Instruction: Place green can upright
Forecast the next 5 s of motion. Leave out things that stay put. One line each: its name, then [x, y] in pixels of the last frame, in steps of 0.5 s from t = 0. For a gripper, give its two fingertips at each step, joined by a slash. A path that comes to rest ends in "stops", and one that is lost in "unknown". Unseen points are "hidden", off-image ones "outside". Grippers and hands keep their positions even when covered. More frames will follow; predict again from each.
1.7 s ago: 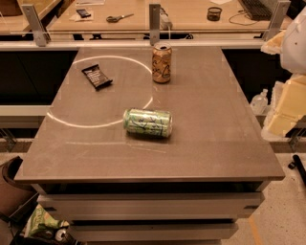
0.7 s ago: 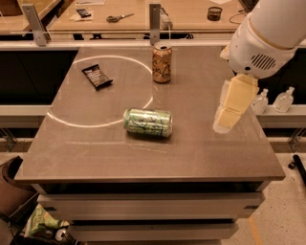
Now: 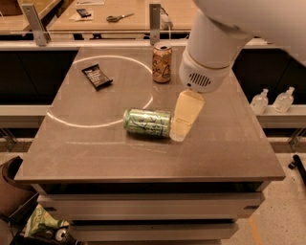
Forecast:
robot gripper: [176, 139]/[185, 72] [160, 140]/[166, 78] [151, 141]/[157, 81] [148, 141]/[154, 84] [151, 140]/[158, 86] [149, 144]/[155, 92] [145, 147]/[152, 96] [143, 148]/[150, 102] [145, 140]/[150, 110] [147, 134]/[150, 115] [147, 134]/[150, 115]

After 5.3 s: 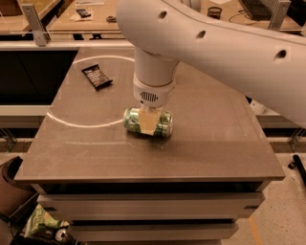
green soda can: [148, 122] [153, 111] [158, 91] [155, 78] [148, 81] [142, 88] [140, 98] [139, 107] [137, 113] [136, 115] [134, 117]
robot gripper: [147, 134]/[150, 115] [153, 123]/[156, 103] [157, 103]/[161, 83] [155, 91]/[157, 71] [148, 94]/[149, 73] [142, 103]/[144, 80] [138, 113]/[141, 89] [136, 123]/[140, 99] [133, 129]/[138, 105] [132, 131]/[137, 108] [130, 132]/[136, 109]

